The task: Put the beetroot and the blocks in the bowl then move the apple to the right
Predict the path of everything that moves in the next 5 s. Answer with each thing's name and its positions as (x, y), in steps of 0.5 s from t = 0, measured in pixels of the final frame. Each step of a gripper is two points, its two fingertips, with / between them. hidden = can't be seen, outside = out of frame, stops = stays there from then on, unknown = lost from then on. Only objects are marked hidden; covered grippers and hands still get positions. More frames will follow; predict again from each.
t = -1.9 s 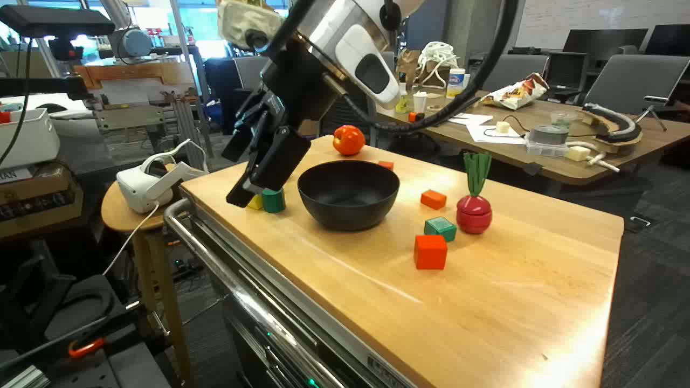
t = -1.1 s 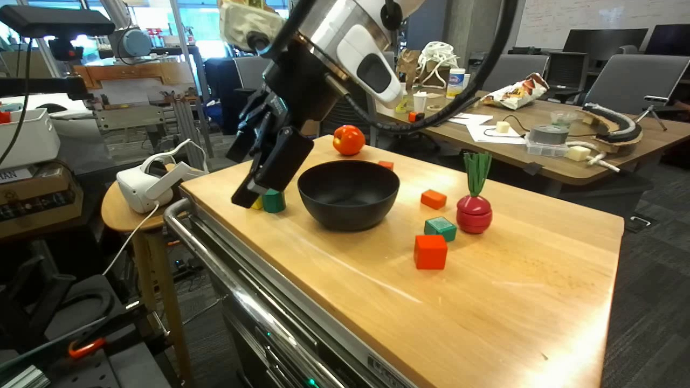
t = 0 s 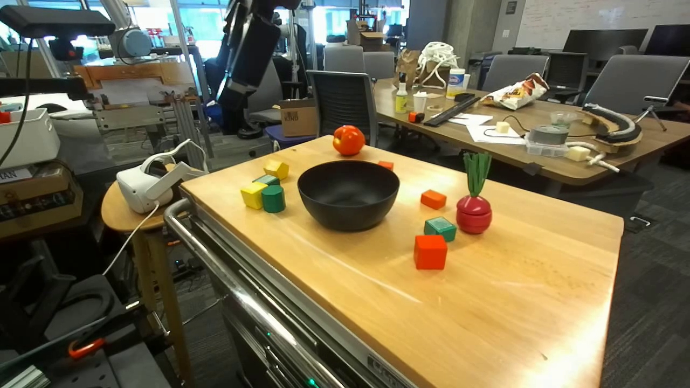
gripper: (227, 107)/(223, 70) (301, 89)/(278, 75) (379, 126)/(346, 116) (376, 118)/(343, 110) (376, 118)/(342, 110) (406, 113)/(362, 110) (491, 101)/(424, 97) (501, 109)/(439, 103) (516, 152)/(461, 141) (506, 187)/(468, 176) (487, 194)/(479, 191)

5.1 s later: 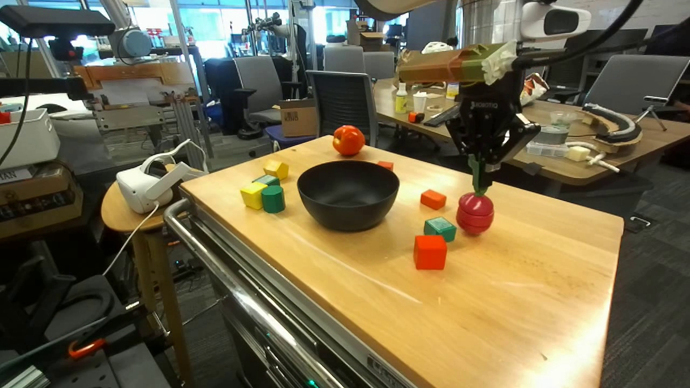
toy beetroot with green leaves: (475, 200) (454, 120) (387, 118) (362, 156) (354, 175) (348, 191) stops
gripper: (485, 189)/(482, 188) (469, 102)/(466, 102) (393, 96)/(390, 95) (365, 156)/(363, 155) (370, 162)/(356, 157) (397, 81)/(361, 71) (402, 84)/(358, 79) (368, 124)/(329, 114) (374, 136)/(336, 126) (390, 163)/(351, 157) (399, 169)/(361, 165)

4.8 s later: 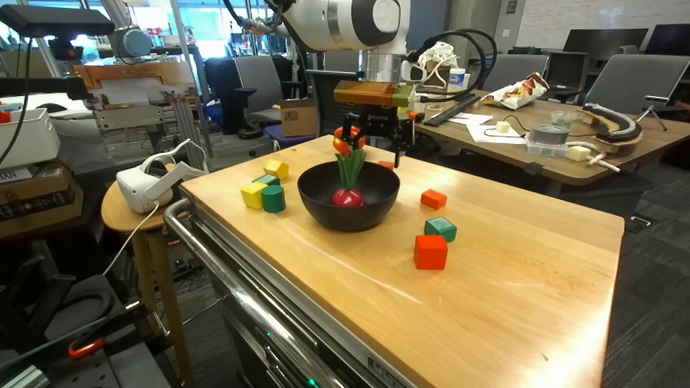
orange block: (385, 167) (385, 167) (383, 166) (365, 150) (347, 134) (344, 163) (344, 195) stops
gripper: (395, 168)/(357, 164) (396, 173)/(366, 170) (390, 176)/(374, 173) (392, 125)/(375, 122) (357, 138)/(343, 131) (349, 182)/(337, 172) (398, 153)/(371, 133) (457, 148)/(420, 123) (431, 181)/(401, 150) (485, 191)/(440, 168) (490, 234)/(444, 205)

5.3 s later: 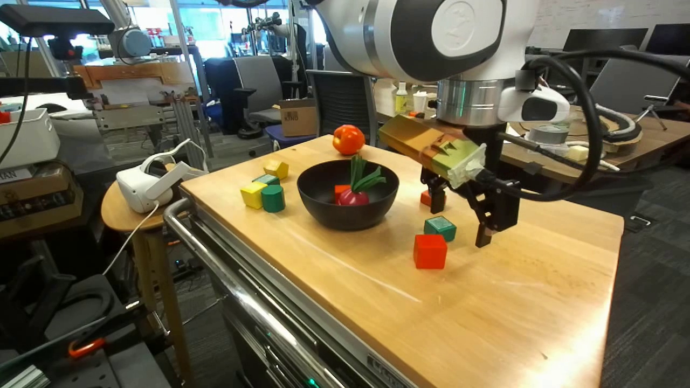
green block: (440, 230) (440, 230) (436, 238) (436, 238) (436, 238) (435, 238) (435, 238) (434, 237) (438, 174) (385, 123) (361, 151)
red cube: (430, 252) (430, 252) (430, 252) (430, 252) (430, 252) (430, 252) (430, 252) (428, 252) (435, 189) (383, 134) (359, 161)
gripper: (481, 246)/(437, 216) (466, 249)/(435, 227) (457, 243)/(447, 236) (466, 248)/(453, 240) (488, 242)/(449, 216) (455, 264)/(425, 227) (445, 269)/(424, 232) (437, 267)/(425, 239) (449, 215)/(432, 191) (393, 124)/(374, 107) (363, 179)/(347, 160)

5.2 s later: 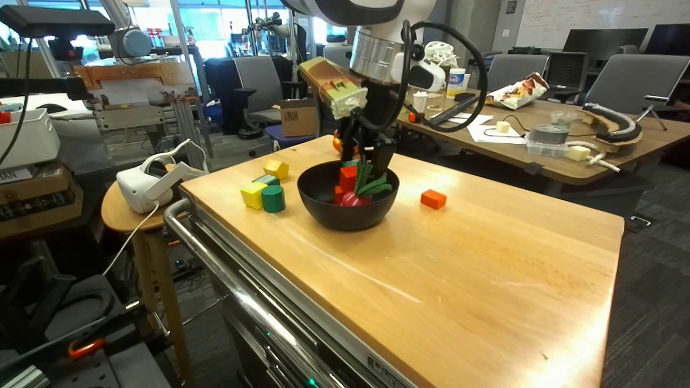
green block: (355, 170) (358, 184) (361, 195) stops
red cube: (353, 180) (343, 189) (335, 196) stops
gripper: (361, 189)/(345, 170) (357, 152)/(325, 131) (305, 121)/(267, 100) (326, 125)/(285, 113) (303, 130)/(266, 132) (297, 142)/(261, 142) (291, 162)/(257, 157) (289, 179)/(257, 172) (283, 185)/(265, 180) (283, 182)/(265, 177) (293, 172)/(260, 168)

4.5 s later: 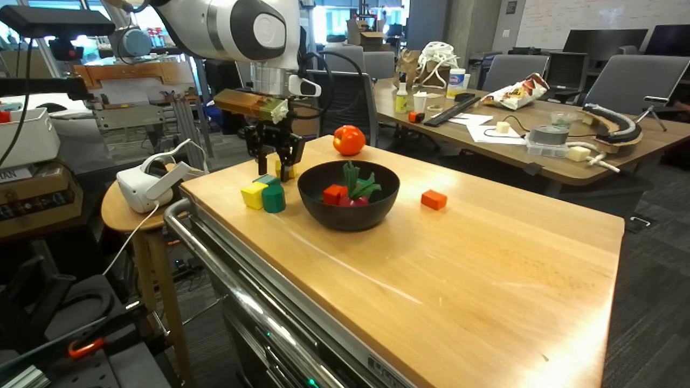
yellow block: (286, 169) (287, 168) (287, 168) (285, 168) (291, 139) (314, 95) (330, 122) (332, 162) (329, 185) (328, 200) (328, 200)
gripper: (284, 181)/(264, 176) (294, 171)/(260, 168) (301, 173)/(268, 171) (298, 175)/(279, 173) (302, 158)/(283, 158) (329, 88)/(307, 92) (358, 131)/(336, 133) (344, 177)/(323, 174) (326, 142)/(291, 137) (255, 137)/(217, 127) (245, 162)/(207, 153)

